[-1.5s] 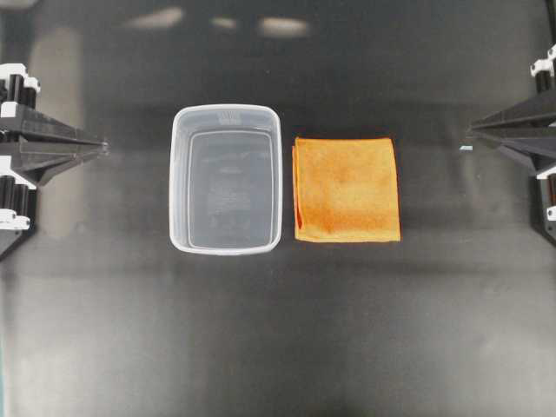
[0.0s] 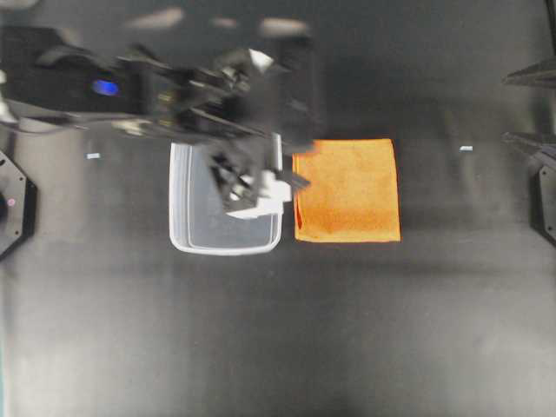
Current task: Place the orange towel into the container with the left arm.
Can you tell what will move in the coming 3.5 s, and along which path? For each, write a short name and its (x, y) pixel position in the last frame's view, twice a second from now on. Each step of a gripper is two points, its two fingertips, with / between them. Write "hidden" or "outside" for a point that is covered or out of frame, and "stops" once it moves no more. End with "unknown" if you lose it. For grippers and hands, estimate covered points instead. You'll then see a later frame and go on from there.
orange towel: (346, 189) (346, 189) (346, 190) (349, 189) (328, 182) (261, 171) (236, 173) (231, 181)
robot's left gripper: (306, 119)/(309, 187) (351, 152)/(348, 213) (349, 167)/(345, 221) (349, 200)/(348, 208) (356, 165)/(355, 174) (244, 153)/(243, 162) (224, 160)/(224, 169) (226, 137)/(221, 199)
robot's right gripper: (514, 144)/(511, 71) (518, 147)/(514, 75) (517, 148)/(513, 77) (523, 147)/(519, 75) (533, 145)/(528, 72) (537, 144)/(532, 71) stops

